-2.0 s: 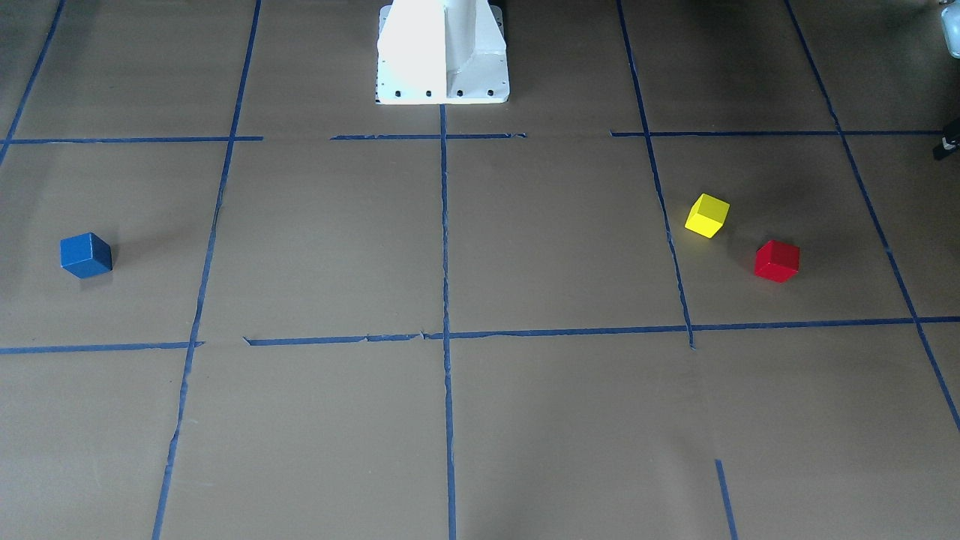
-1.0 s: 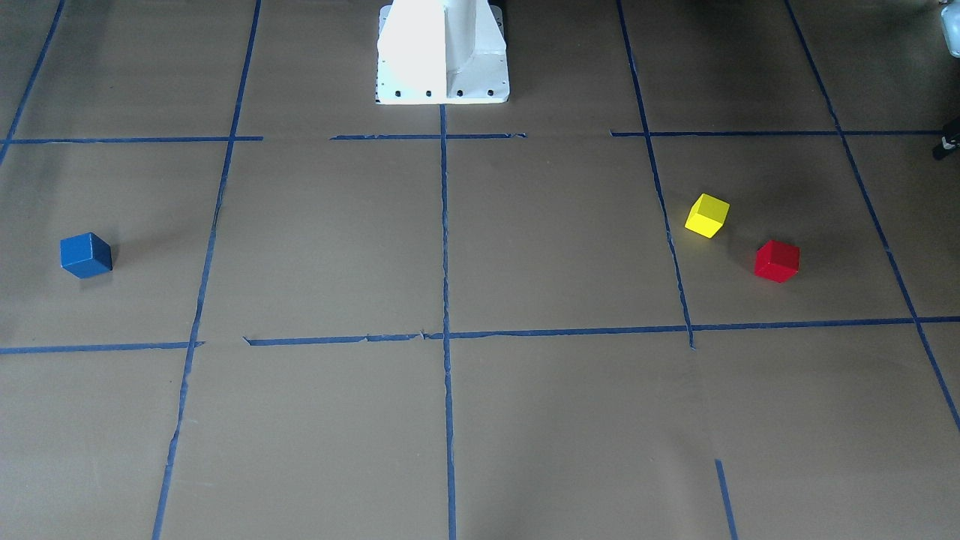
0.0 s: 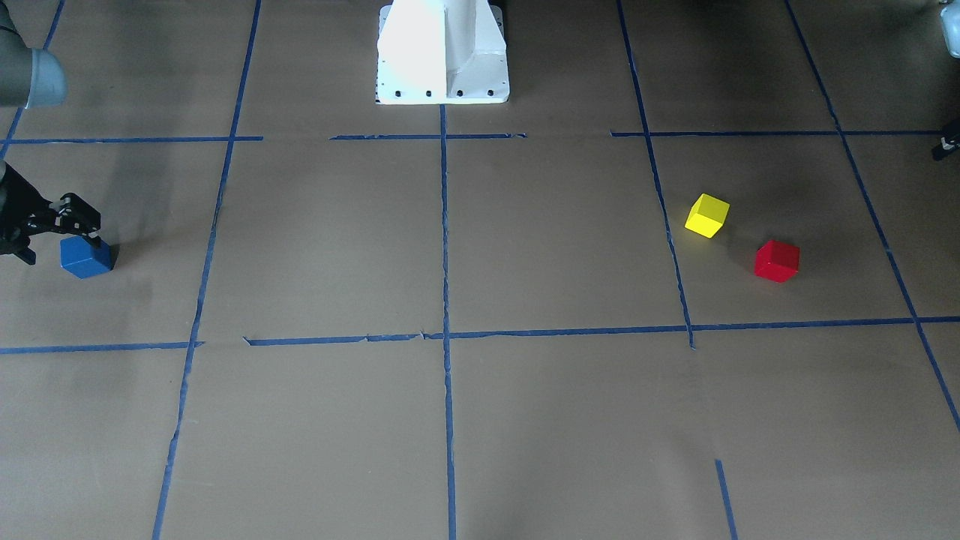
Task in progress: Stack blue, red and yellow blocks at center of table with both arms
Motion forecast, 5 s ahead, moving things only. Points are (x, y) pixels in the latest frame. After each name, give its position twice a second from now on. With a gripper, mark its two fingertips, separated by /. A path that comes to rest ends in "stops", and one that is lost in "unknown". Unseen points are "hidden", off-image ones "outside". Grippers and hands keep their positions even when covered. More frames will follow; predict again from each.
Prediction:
blue block: (86, 255) (86, 255) (89, 256) (103, 260) (218, 261) (333, 263) (388, 261) (416, 256) (444, 252) stops
robot's right gripper: (92, 251)/(31, 266) (102, 250)/(43, 263) (102, 256)/(61, 265) (118, 258)/(84, 267) (245, 267)/(213, 273) (389, 263)/(358, 266) (454, 255)/(424, 256) (465, 252)/(425, 254) (469, 251)/(417, 255) (402, 283)/(340, 288) (176, 290)/(94, 307)

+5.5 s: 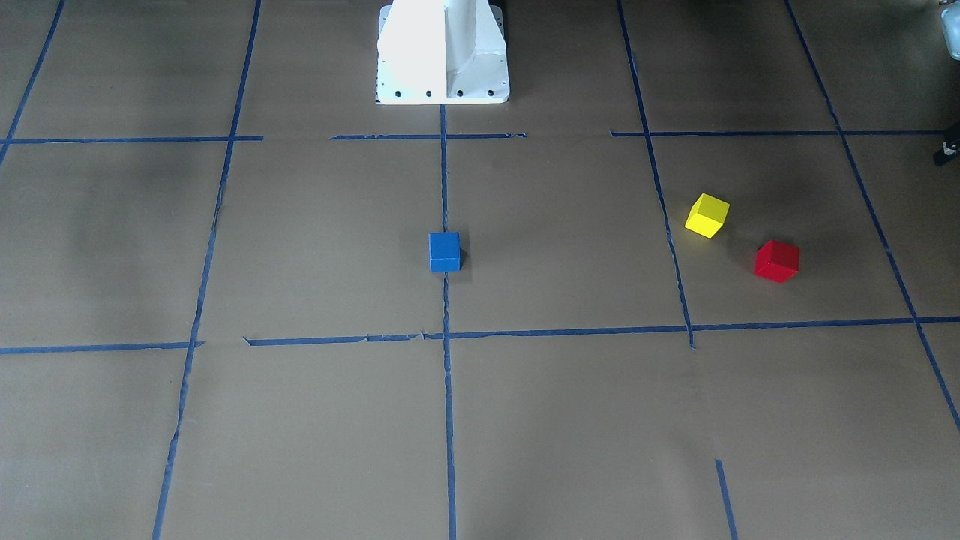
red block: (777, 261) (777, 261) (777, 261) (777, 261) (777, 261) (777, 261) (775, 261) (729, 266) (682, 271) (632, 275) (520, 247)
robot's left gripper: outside/(936, 163) outside/(943, 180) outside/(945, 186) (936, 228)/(878, 207) (861, 243)/(809, 223) (812, 261)/(762, 246) (800, 270)/(751, 256) (785, 276)/(754, 267) (753, 288)/(723, 280) (630, 286)/(599, 283) (495, 246)/(462, 248)

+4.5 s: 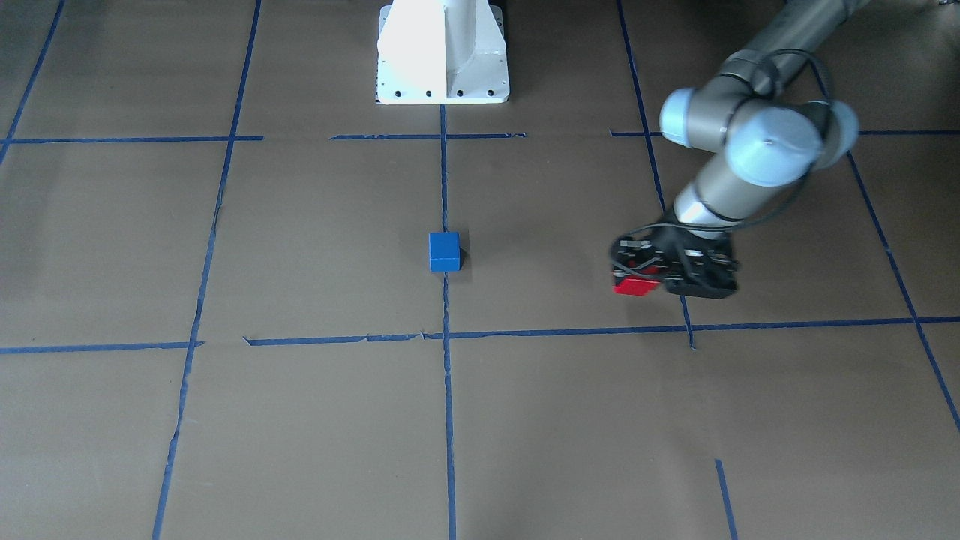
red block: (638, 276) (526, 249) (452, 231) (448, 232) stops
robot's left gripper: (638, 287)/(607, 284) (499, 247)/(466, 249) (461, 244)/(429, 248) (460, 245)/(428, 249) (459, 242)/(427, 246) (457, 242)/(425, 245) (457, 242)/(425, 246) (459, 243)/(425, 246) (466, 242)/(416, 245) (538, 235)/(480, 230) (691, 222)/(633, 207)

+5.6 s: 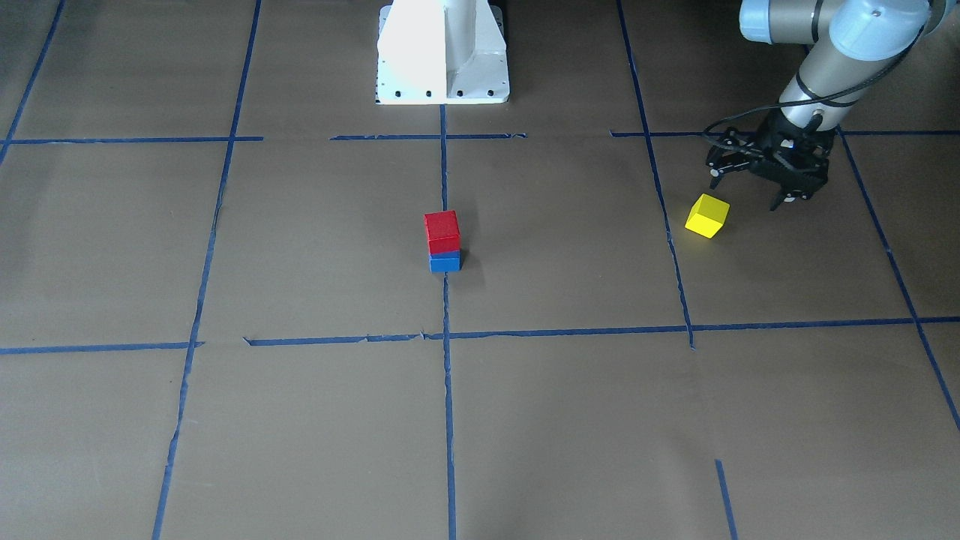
yellow block: (706, 214) (706, 214) (706, 214) (706, 214) (706, 214) (706, 215) (705, 216) (703, 215) (698, 214) (663, 208) (582, 195)
robot's left gripper: (776, 208)/(723, 188) (773, 217)/(723, 199) (728, 211)/(681, 194) (724, 212)/(678, 194) (724, 211)/(678, 193) (728, 212)/(681, 195) (729, 215)/(682, 199) (724, 226)/(678, 210) (708, 226)/(680, 217) (678, 217)/(647, 210) (600, 197)/(566, 195)

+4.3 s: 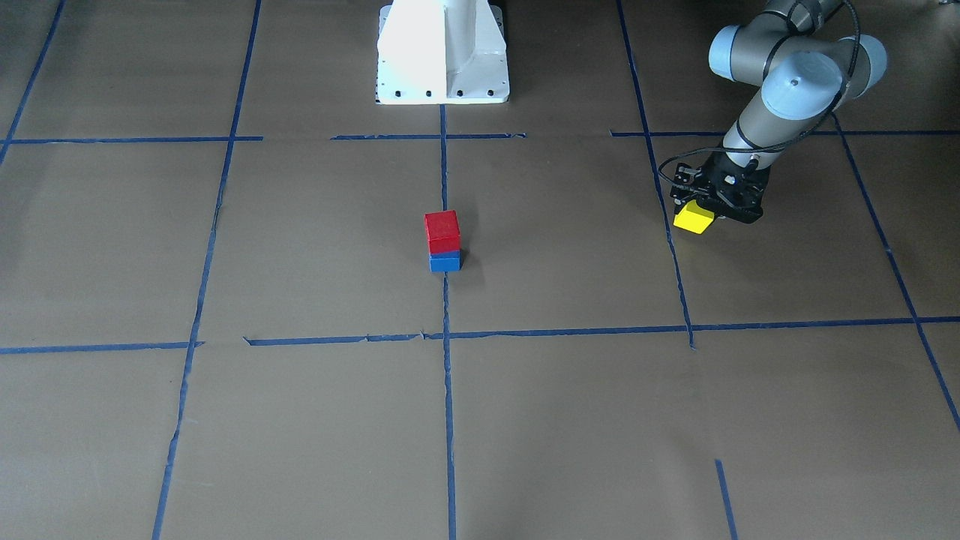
yellow block: (694, 213) (613, 200) (541, 195) (487, 203) (450, 210) (444, 215) (440, 221) stops
robot's left gripper: (699, 222)/(670, 213) (631, 202)/(597, 199) (551, 199)/(516, 198) (483, 205)/(446, 207) (462, 214)/(426, 218) (454, 218)/(419, 223) (453, 226)/(419, 230) (456, 228)/(422, 232) (466, 225)/(418, 231) (483, 206)/(422, 208) (650, 214)/(587, 203)

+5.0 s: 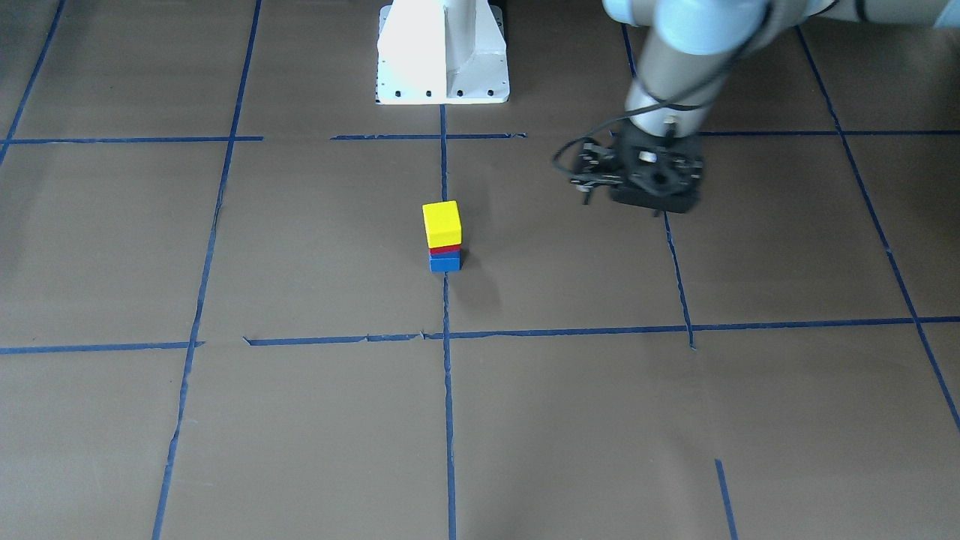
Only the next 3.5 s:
robot's left gripper: (637, 213)/(574, 203) (871, 210)/(807, 194) outside/(919, 154) stops

